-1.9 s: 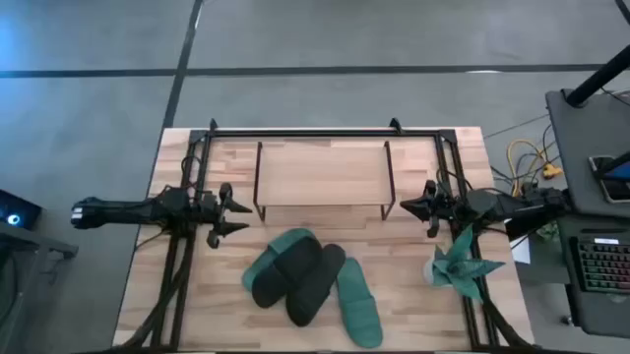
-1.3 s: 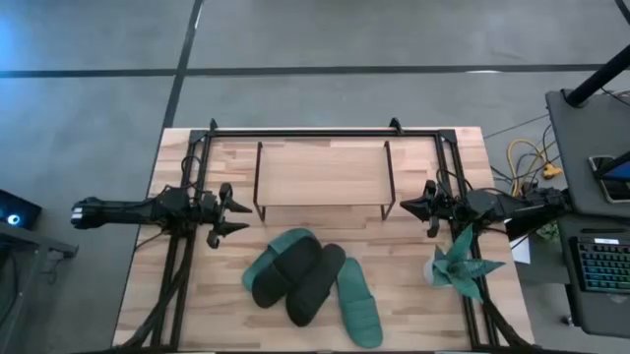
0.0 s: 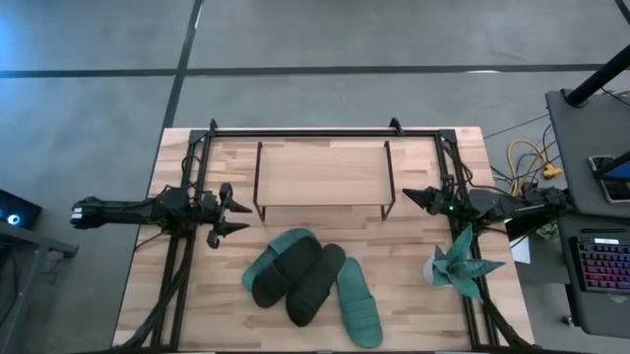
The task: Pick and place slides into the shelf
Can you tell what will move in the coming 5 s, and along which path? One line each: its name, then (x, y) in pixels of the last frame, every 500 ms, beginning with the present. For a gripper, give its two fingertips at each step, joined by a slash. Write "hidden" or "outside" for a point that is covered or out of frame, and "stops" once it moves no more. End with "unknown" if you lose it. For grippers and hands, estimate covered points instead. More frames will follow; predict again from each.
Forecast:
green slide sandal: (359, 303) (359, 303) (359, 303) (359, 303) (359, 303) (359, 303) (362, 309) (363, 311) (362, 284) (353, 202) (344, 169)
robot's right gripper: (402, 190)/(402, 190) (408, 182)/(408, 182) (378, 189)/(379, 187) (355, 250)/(362, 243) (364, 311)/(367, 302) (355, 309)/(357, 301) (363, 320)/(364, 312) (366, 321)/(367, 321) (351, 292)/(351, 292) (346, 180)/(346, 180) (339, 151)/(340, 153)

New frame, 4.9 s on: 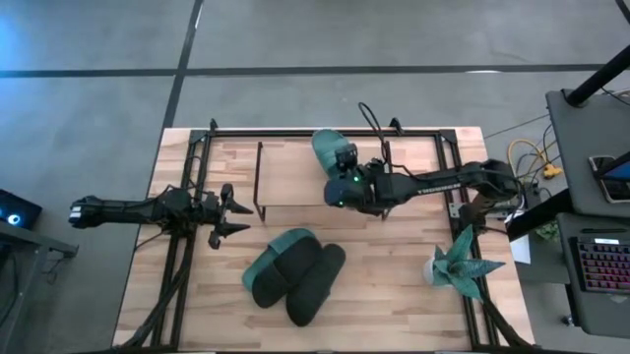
green slide sandal: (342, 168) (352, 174) (351, 173) (350, 173) (350, 173) (349, 173) (337, 177) stops
robot's right gripper: (338, 152)/(339, 154) (346, 159)/(350, 164) (340, 159)/(352, 163) (375, 175)/(388, 173) (387, 173)/(387, 173) (383, 179)/(383, 179) (361, 196)/(361, 196) (352, 202)/(352, 202) (336, 233)/(337, 233) (328, 232)/(336, 228) (324, 231)/(333, 226)

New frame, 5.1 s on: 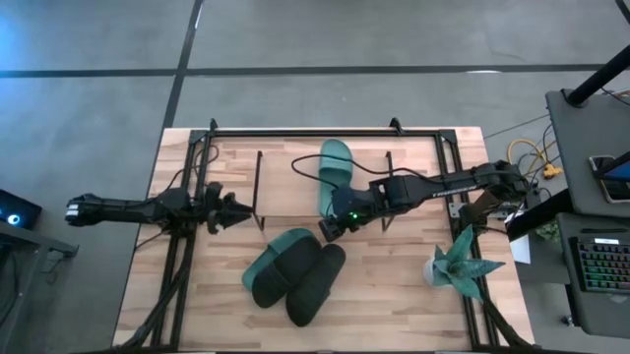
robot's left gripper: (251, 208)/(248, 213) (252, 200)/(249, 202) (251, 200)/(248, 202) (249, 204)/(245, 208) (252, 213)/(249, 216) (254, 212)/(252, 216) (241, 226)/(234, 231) (230, 219)/(226, 226) (220, 206)/(217, 215) (219, 205)/(217, 213) (222, 202)/(222, 209)
robot's right gripper: (324, 231)/(334, 226) (322, 229)/(332, 224) (341, 242)/(351, 237) (355, 225)/(366, 222) (359, 224)/(369, 222) (362, 218)/(371, 216) (331, 254)/(339, 250) (326, 258)/(334, 254) (308, 261)/(315, 257) (293, 281)/(299, 276) (291, 283)/(296, 276)

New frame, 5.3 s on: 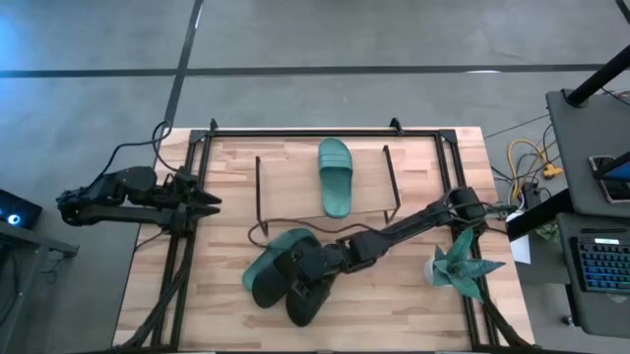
black slide sandal: (286, 271) (286, 271) (284, 269) (294, 269) (339, 273) (349, 257) (349, 251) (353, 260) (355, 272) (355, 277) (354, 277)
robot's right gripper: (287, 290)/(291, 283) (283, 284)/(288, 278) (273, 286)/(275, 284) (282, 275)/(282, 275) (320, 275)/(321, 275) (330, 251)/(331, 251) (333, 248)/(334, 248) (332, 260)/(342, 260) (339, 273)/(351, 271) (359, 298)/(368, 294) (370, 288)/(371, 288)

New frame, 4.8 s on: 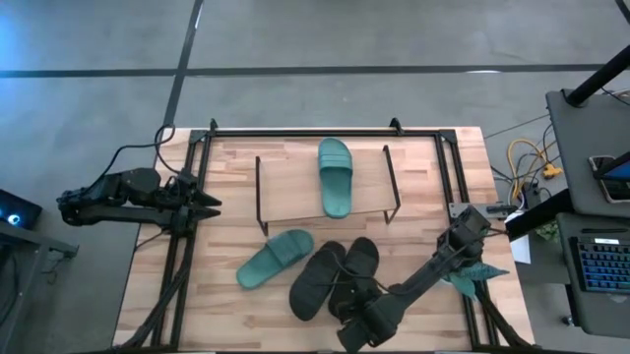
robot's left gripper: (223, 204)/(222, 212) (222, 211)/(220, 218) (233, 214)/(228, 221) (249, 247)/(245, 256) (254, 273)/(251, 283) (256, 285)/(255, 295) (252, 273)/(253, 281) (254, 269)/(257, 277) (263, 295)/(265, 302) (268, 291)/(269, 299) (265, 259)/(263, 274)
robot's right gripper: (368, 297)/(369, 297) (365, 287)/(365, 287) (340, 290)/(341, 289) (339, 287)/(339, 287) (327, 284)/(327, 284) (314, 292)/(315, 292) (323, 290)/(323, 290) (330, 278)/(330, 278) (341, 264)/(342, 264) (345, 264)/(346, 263) (348, 262)/(349, 262)

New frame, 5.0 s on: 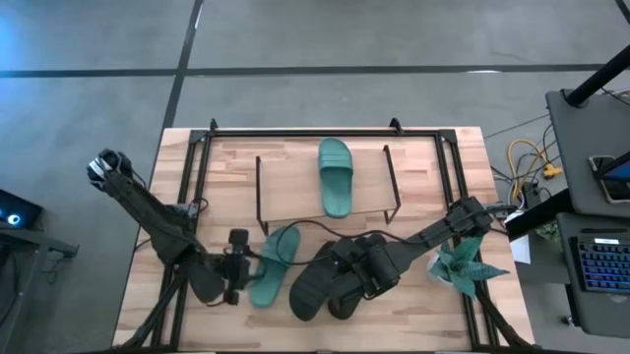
green slide sandal: (276, 265) (276, 265) (276, 265) (277, 265) (277, 264) (276, 265) (274, 267) (283, 234) (300, 193) (308, 188) (313, 190)
robot's left gripper: (265, 259)/(263, 274) (267, 260)/(265, 273) (270, 250)/(270, 262) (274, 247)/(275, 259) (275, 243)/(276, 255) (285, 253)/(285, 254) (276, 268)/(276, 268) (276, 201)/(276, 201) (295, 166)/(295, 166) (302, 164)/(302, 165) (307, 172)/(312, 180)
robot's right gripper: (348, 262)/(349, 262) (353, 259)/(353, 259) (354, 259)/(355, 258) (354, 258)/(355, 258) (354, 258)/(355, 258) (354, 258)/(355, 257) (356, 246)/(356, 245) (360, 227)/(360, 227) (363, 221)/(364, 221) (367, 218)/(368, 218) (370, 217)/(371, 217)

